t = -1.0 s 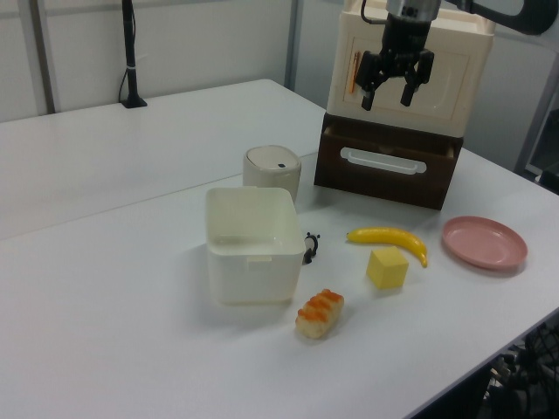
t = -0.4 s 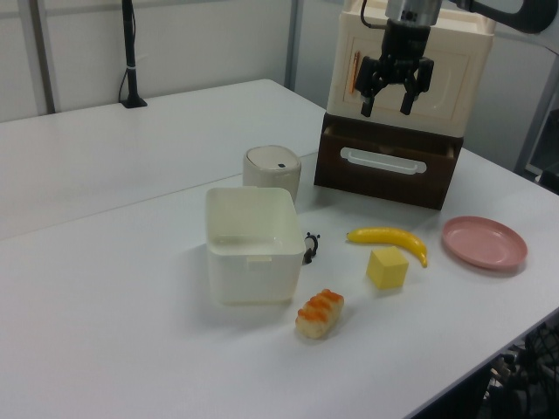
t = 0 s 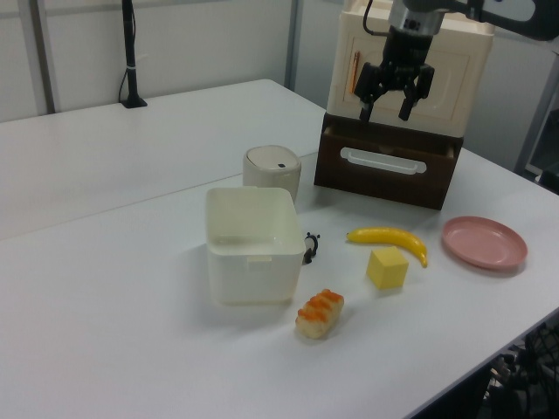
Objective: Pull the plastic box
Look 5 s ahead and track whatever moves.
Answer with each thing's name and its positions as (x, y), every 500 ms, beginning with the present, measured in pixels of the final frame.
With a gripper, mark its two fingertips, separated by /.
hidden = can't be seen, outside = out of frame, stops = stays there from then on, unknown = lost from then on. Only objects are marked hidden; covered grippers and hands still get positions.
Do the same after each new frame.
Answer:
gripper: (402, 120)/(365, 121) (390, 133)/(352, 134) (390, 138)/(352, 139) (389, 138)/(350, 139) (382, 133)/(343, 133) (351, 135)/(315, 137) (317, 149)/(302, 166) (287, 183)/(285, 205) (285, 200)/(287, 224) (286, 205)/(290, 229) (289, 209)/(296, 233)

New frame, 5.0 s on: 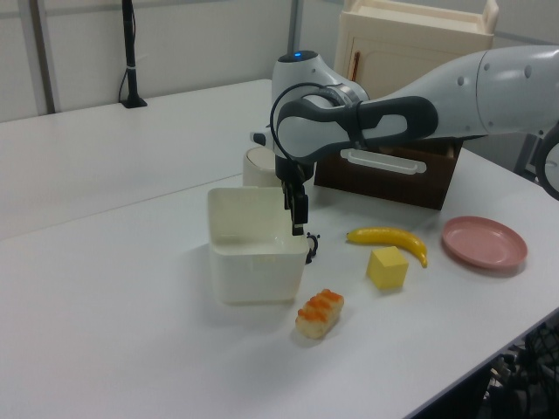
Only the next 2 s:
white plastic box: (257, 244) (272, 243) (283, 241) stops
gripper: (290, 209)/(297, 233) (303, 208)/(313, 232) (315, 201)/(323, 226) (343, 165)/(322, 184) (401, 136)/(364, 144)

